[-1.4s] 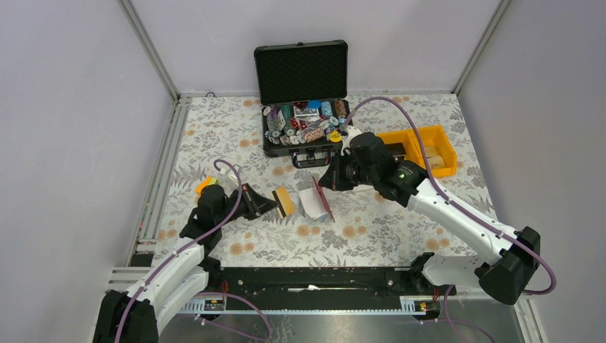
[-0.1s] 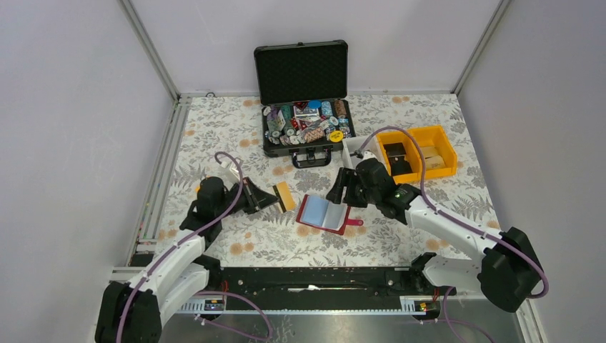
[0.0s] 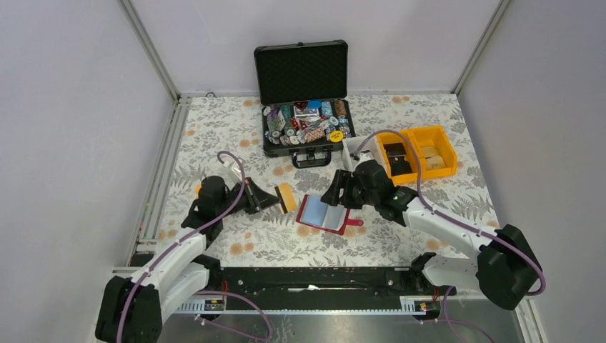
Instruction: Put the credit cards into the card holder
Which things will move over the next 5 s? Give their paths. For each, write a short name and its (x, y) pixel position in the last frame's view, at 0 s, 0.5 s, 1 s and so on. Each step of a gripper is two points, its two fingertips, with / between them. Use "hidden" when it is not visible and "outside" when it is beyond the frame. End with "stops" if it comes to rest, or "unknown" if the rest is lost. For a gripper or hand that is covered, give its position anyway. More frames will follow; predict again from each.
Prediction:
gold credit card with black stripe: (285, 197) (292, 201) (300, 205) (309, 209) (324, 212) (333, 212) stops
robot's left gripper: (279, 199)/(280, 199) (293, 205)/(293, 205) (298, 209)/(298, 209) (296, 206)/(300, 208) (287, 205)/(301, 203) (292, 205)/(304, 204) (292, 206)/(303, 205) stops
robot's right gripper: (322, 199)/(336, 201) (307, 207)/(316, 206) (306, 209)/(311, 209) (312, 206)/(312, 206) (333, 212)/(333, 212) (336, 212)/(336, 212) (337, 208)/(337, 208) (336, 209)/(336, 209) stops

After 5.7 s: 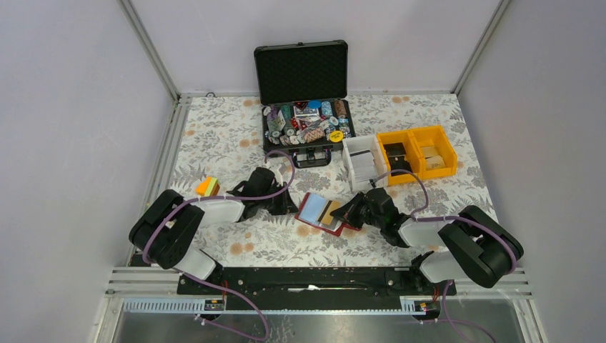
gold credit card with black stripe: (329, 213) (328, 212) (327, 211) (325, 212) (321, 210) (319, 210) (318, 210) (316, 209) (313, 207) (310, 206) (307, 205)
robot's right gripper: (331, 213)/(331, 213) (330, 213)/(330, 213) (328, 212)/(328, 212) (328, 214)/(328, 214) (321, 211)/(321, 211) (322, 209)/(329, 213) (326, 210)/(329, 212) (318, 204)/(320, 205) (319, 194)/(332, 198) (335, 199)/(351, 204) (329, 207)/(340, 211)

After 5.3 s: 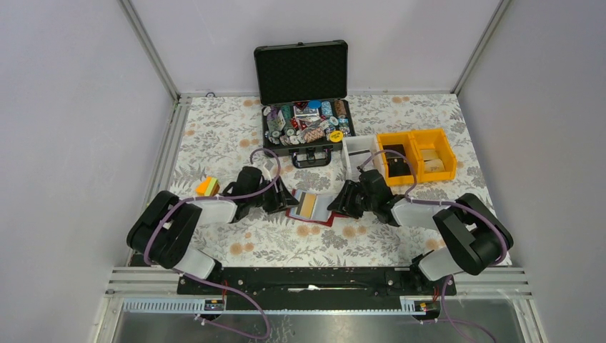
red card holder: (312, 208) (312, 207) (319, 207) (325, 209) (324, 209) (325, 209) (323, 209) (320, 209) (317, 209) (315, 209) (312, 208)
robot's left gripper: (290, 207)/(299, 203) (293, 204)/(300, 201) (308, 202)/(315, 200) (321, 206)/(327, 204) (325, 209)/(329, 208) (323, 212)/(325, 211) (321, 213)/(323, 213) (320, 213)/(322, 213) (305, 207)/(317, 205) (303, 212)/(310, 207) (305, 211)/(309, 208)
robot's right gripper: (328, 208)/(335, 211) (326, 207)/(333, 211) (326, 205)/(337, 211) (336, 199)/(350, 206) (333, 205)/(347, 212) (330, 208)/(341, 214) (325, 209)/(334, 214) (327, 210)/(328, 210) (325, 209)/(325, 209) stops

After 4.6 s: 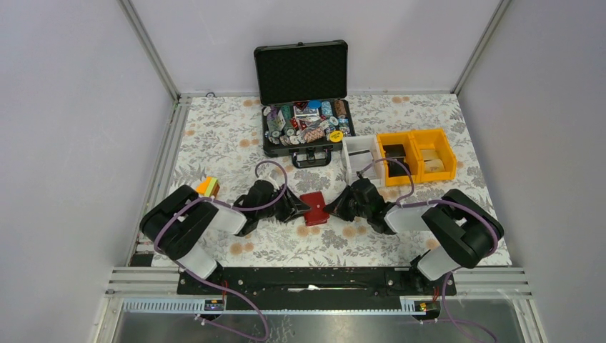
red card holder: (314, 208) (312, 208) (312, 198) (303, 186) (298, 197) (299, 196) (299, 196) (299, 196) (295, 195) stops
robot's left gripper: (305, 212)/(310, 207) (306, 211)/(309, 208) (309, 202)/(310, 202) (297, 188)/(298, 188) (291, 199)/(292, 200) (293, 198)/(293, 199) (293, 197)/(293, 198) (293, 198)/(293, 199) (287, 195)/(289, 195) stops
robot's right gripper: (325, 209)/(325, 209) (321, 209)/(321, 209) (322, 203)/(334, 209) (337, 182)/(348, 183) (339, 195)/(343, 193) (333, 199)/(335, 197) (331, 200)/(332, 199) (331, 199)/(331, 199) (315, 197)/(315, 197) (302, 196)/(302, 196) (300, 196)/(300, 196)

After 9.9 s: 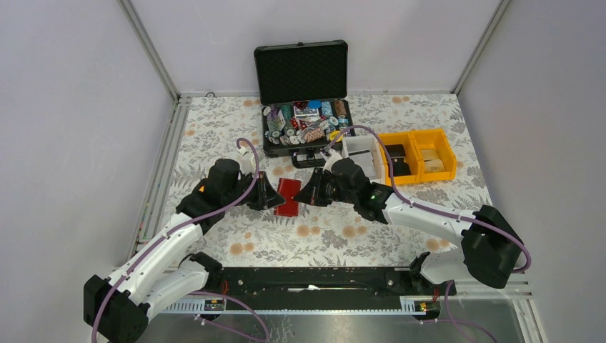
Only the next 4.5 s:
red card holder: (288, 197) (285, 197) (282, 198) (278, 201) (274, 205) (273, 207) (273, 205) (284, 199) (290, 203) (287, 207)
robot's left gripper: (283, 200)/(285, 200) (282, 200)/(284, 200) (279, 200)/(281, 200) (275, 204)/(277, 204) (273, 207)/(275, 207) (271, 210)/(274, 210) (270, 209)/(273, 209) (281, 201)/(283, 200) (283, 206)/(291, 204) (255, 188)/(275, 180)
robot's right gripper: (295, 197)/(295, 197) (293, 197)/(293, 197) (288, 197)/(288, 197) (283, 201)/(283, 201) (279, 204)/(279, 204) (277, 208)/(277, 208) (274, 206)/(274, 206) (280, 189)/(294, 190) (337, 168)/(358, 173) (368, 163)/(392, 169)

